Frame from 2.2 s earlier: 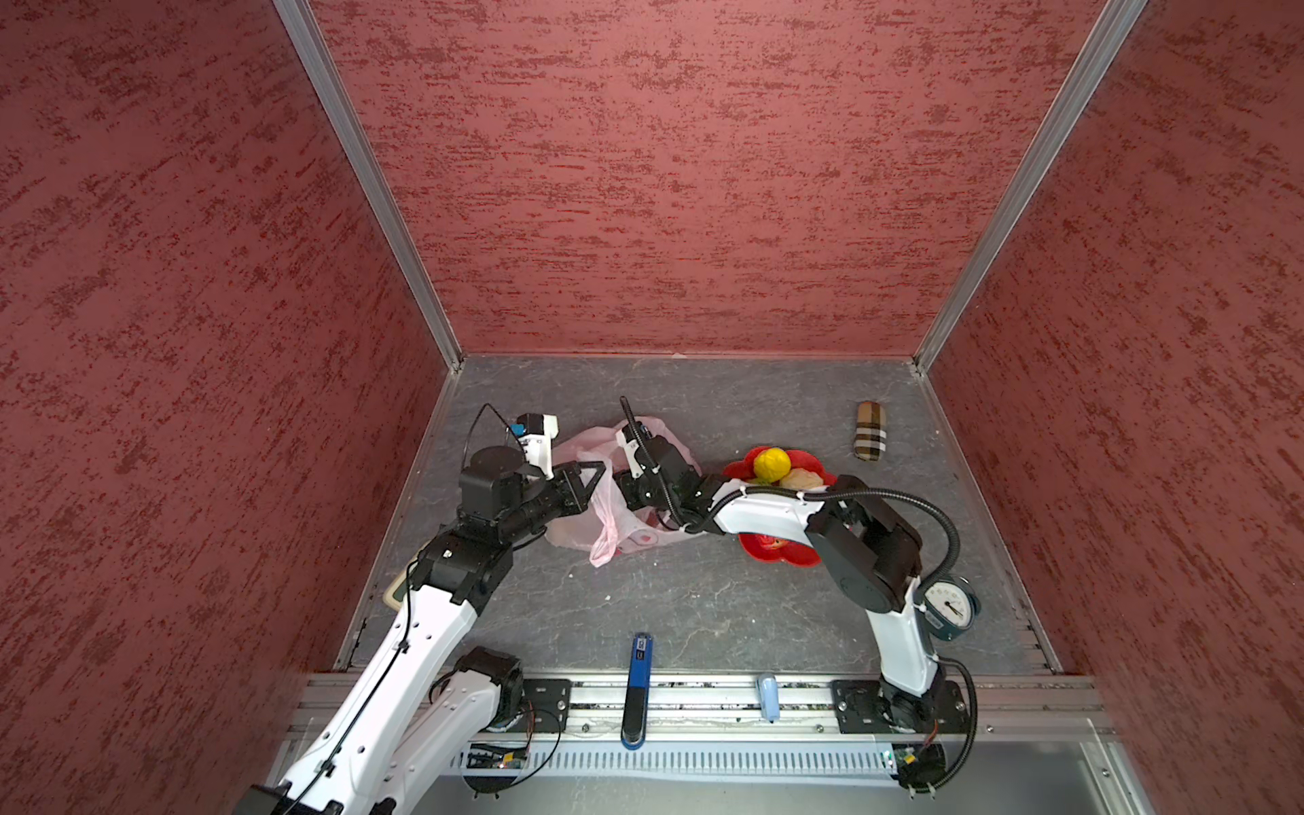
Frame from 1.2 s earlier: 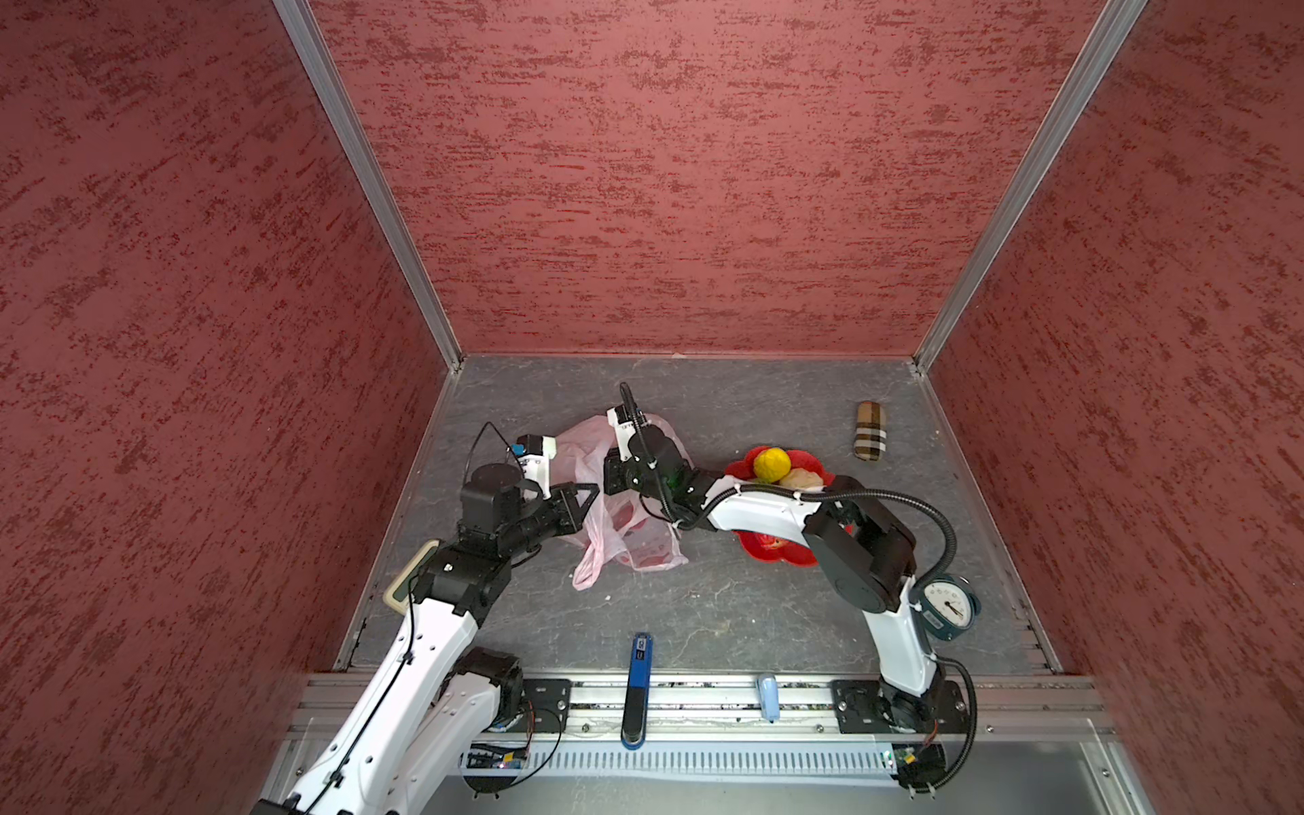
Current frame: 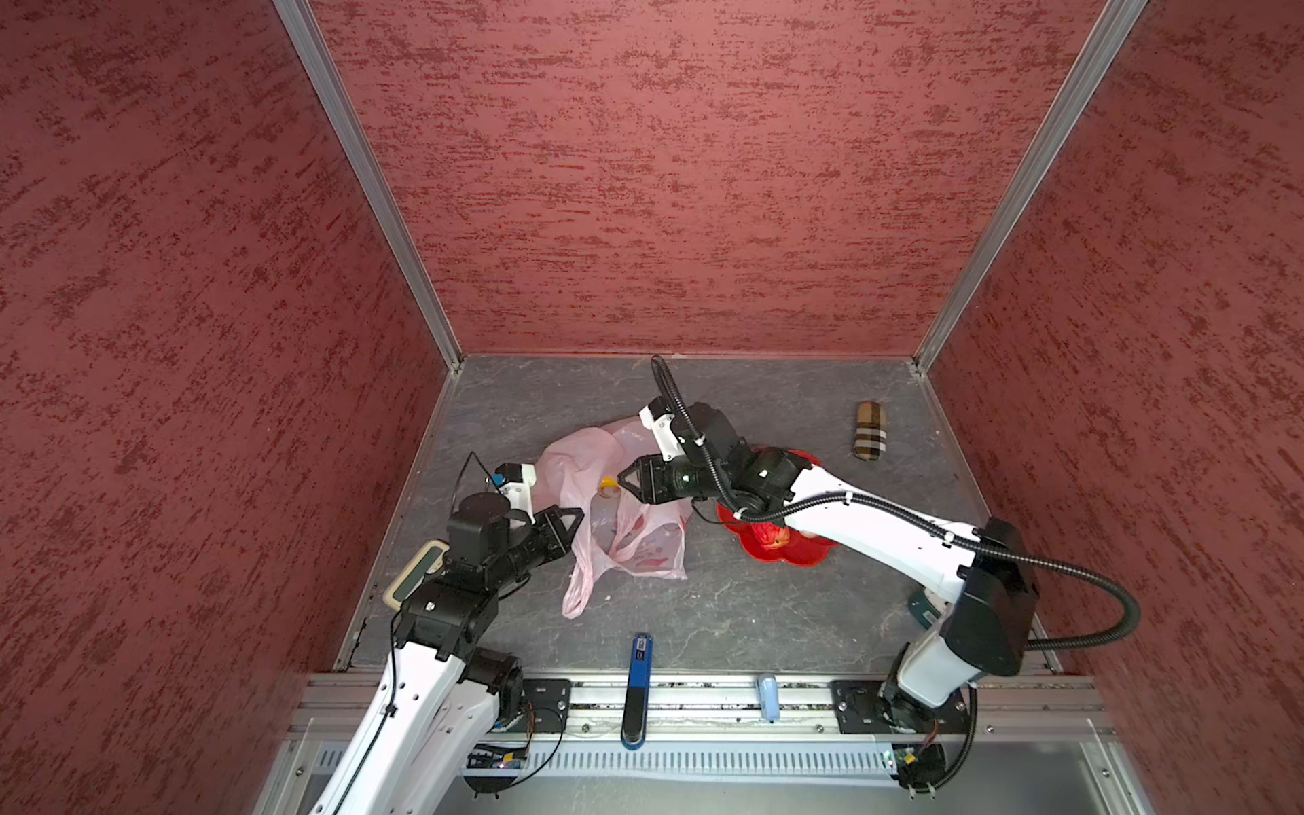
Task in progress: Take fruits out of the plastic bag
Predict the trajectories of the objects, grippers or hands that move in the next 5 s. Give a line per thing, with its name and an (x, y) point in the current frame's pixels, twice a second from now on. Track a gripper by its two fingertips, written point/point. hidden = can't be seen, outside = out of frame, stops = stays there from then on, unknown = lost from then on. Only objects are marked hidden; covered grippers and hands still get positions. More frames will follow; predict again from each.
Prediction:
robot's left gripper: (581, 513)/(582, 512) (585, 519)/(586, 519) (588, 520)/(588, 520) (588, 536)/(588, 536) (586, 537)/(586, 537) (586, 531)/(586, 531) (590, 525)/(590, 525) (596, 522)/(596, 522) (601, 517)/(601, 516) (598, 533)/(598, 533) (601, 540)/(602, 540)
robot's right gripper: (617, 482)/(635, 479) (626, 546)/(652, 547) (625, 544)/(642, 547) (673, 464)/(676, 468) (692, 480)/(698, 493) (692, 489)/(705, 505) (701, 483)/(712, 485) (631, 517)/(638, 514) (617, 518)/(625, 514) (619, 498)/(632, 493) (630, 483)/(648, 476)

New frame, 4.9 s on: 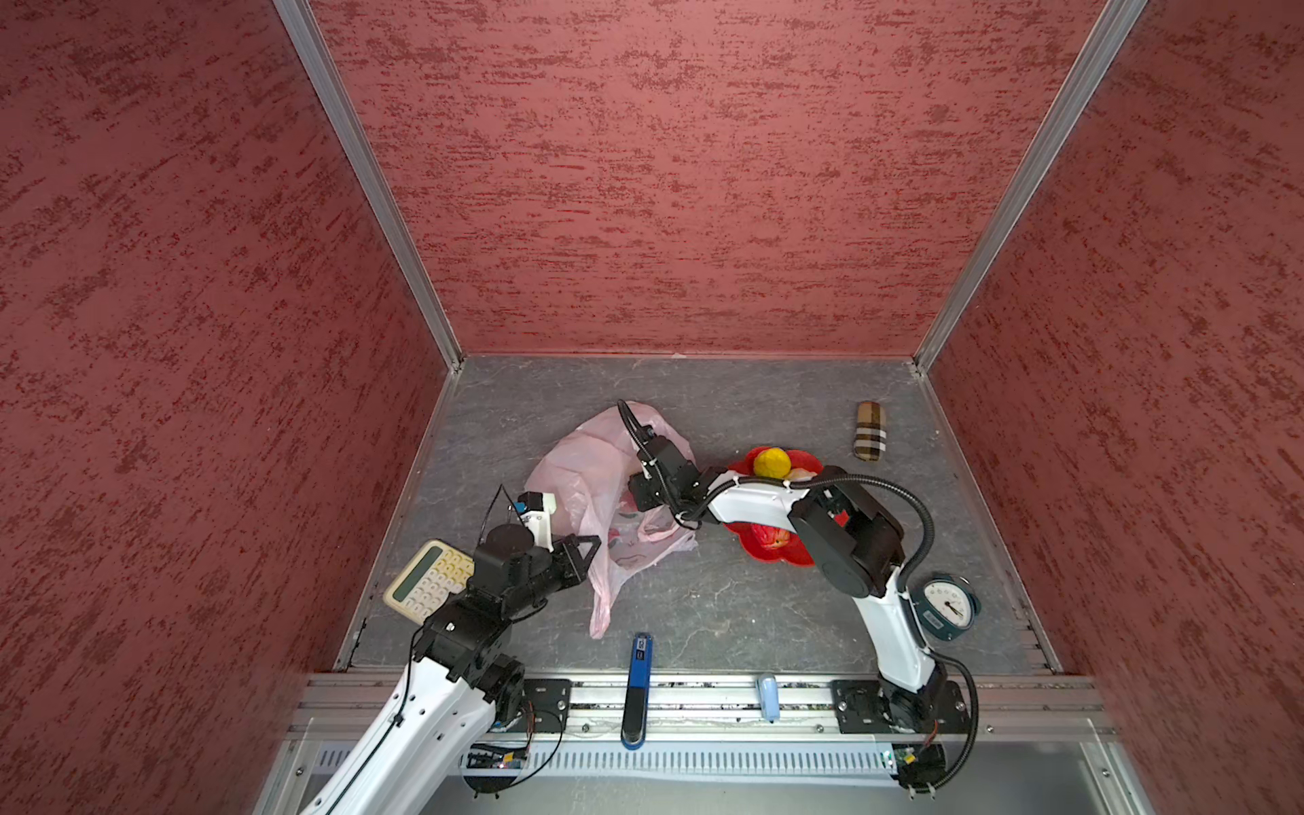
pink plastic bag: (611, 495) (613, 491) (615, 487) (615, 484) (611, 476) (593, 462) (601, 482) (600, 482) (595, 439) (593, 419) (587, 422)
yellow banana: hidden hidden hidden hidden hidden (601, 448) (609, 485) (601, 473) (591, 425) (585, 406) (581, 409)
robot's left gripper: (599, 541)/(600, 541) (611, 534)/(611, 534) (620, 530)/(620, 530) (624, 529)/(624, 529) (613, 510)/(613, 510) (600, 497)/(600, 497) (594, 483)/(595, 483) (567, 487)/(590, 474) (589, 460)/(612, 441) (624, 478)/(636, 464) (604, 469)/(617, 452)
robot's right gripper: (630, 486)/(647, 480) (623, 473)/(642, 466) (621, 467)/(640, 460) (621, 466)/(635, 461) (632, 468)/(633, 467) (635, 460)/(636, 459) (640, 501)/(641, 500) (648, 487)/(649, 487) (633, 427)/(635, 426) stops

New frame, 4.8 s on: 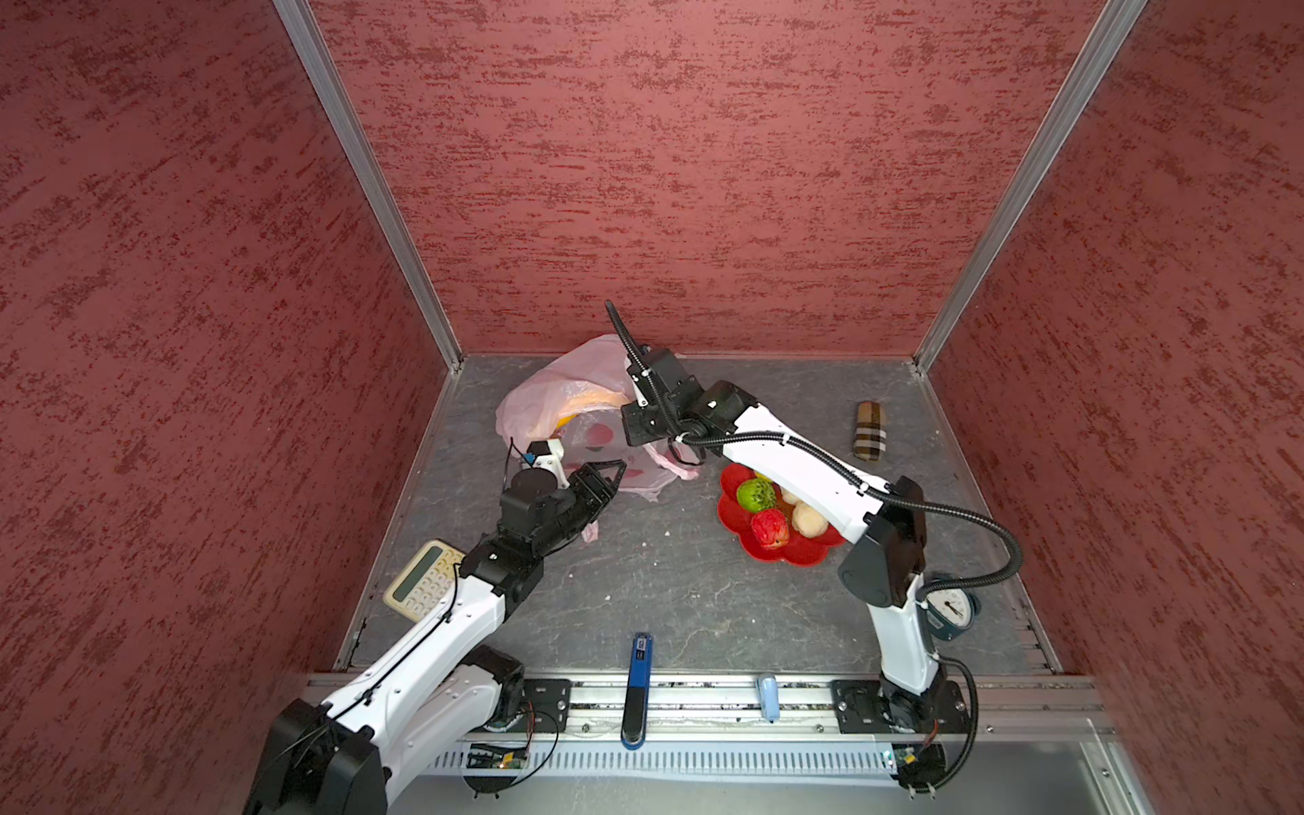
robot's left gripper: (611, 478)/(623, 463) (592, 444)/(604, 426) (590, 432)/(599, 415) (606, 446)/(615, 434) (593, 443)/(600, 430) (590, 436)/(597, 421) (591, 425)/(597, 410) (601, 412)/(605, 397) (603, 400)/(605, 392) (596, 406)/(600, 396) (602, 428)/(610, 420)

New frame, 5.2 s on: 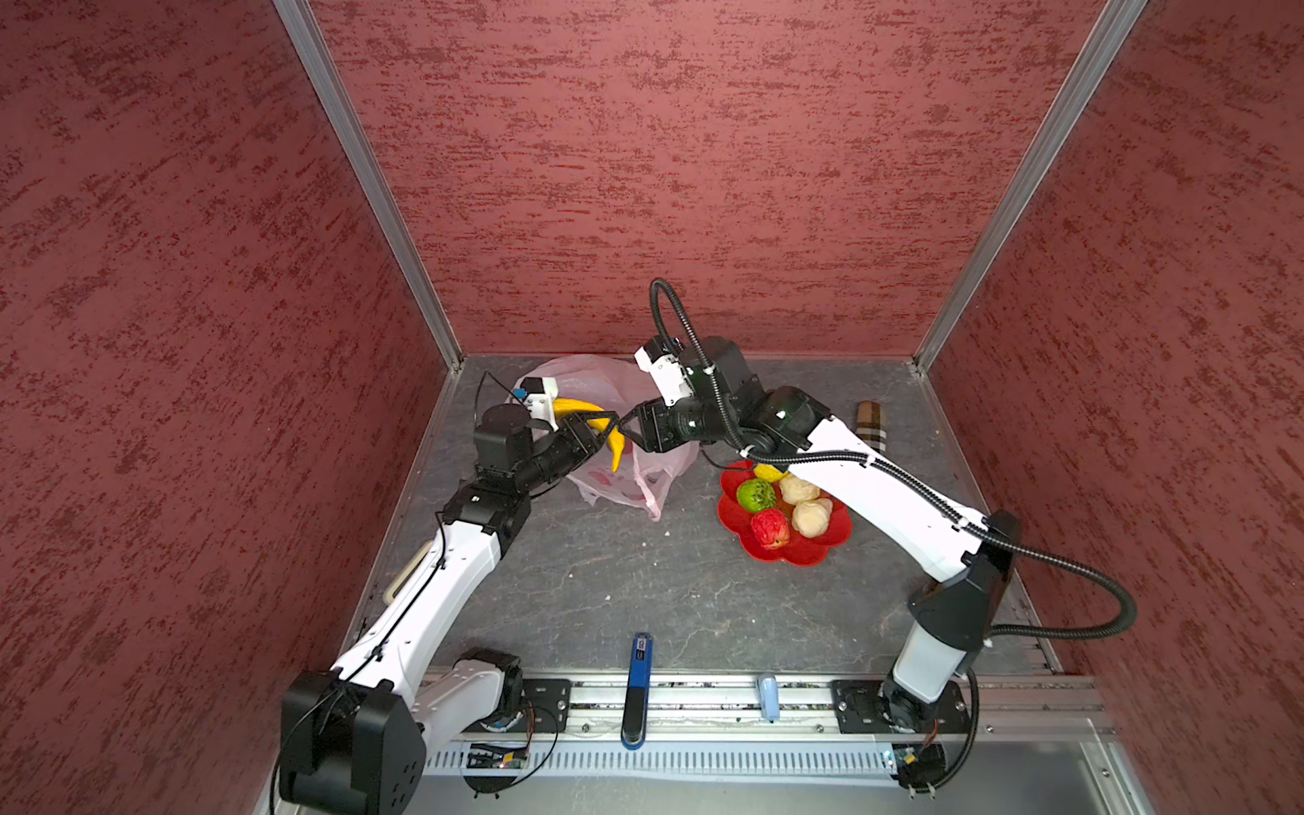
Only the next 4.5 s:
yellow banana: (595, 418) (597, 403) (605, 403) (683, 426) (749, 455) (773, 484) (779, 492) stops
robot's left gripper: (608, 422)/(615, 416) (623, 411)/(630, 406) (634, 410)/(641, 405) (628, 417)/(649, 403) (596, 422)/(620, 408) (585, 428)/(610, 413) (540, 430)/(569, 408) (463, 483)/(500, 450) (483, 496)/(528, 478) (497, 470)/(544, 461)
robot's right gripper: (618, 427)/(641, 418) (623, 446)/(643, 438) (632, 438)/(642, 435) (677, 452)/(687, 452) (773, 509)/(784, 512) (788, 528)/(803, 532) (782, 494)/(829, 509) (880, 450)/(930, 477) (877, 481)/(929, 501) (870, 455)/(921, 471)

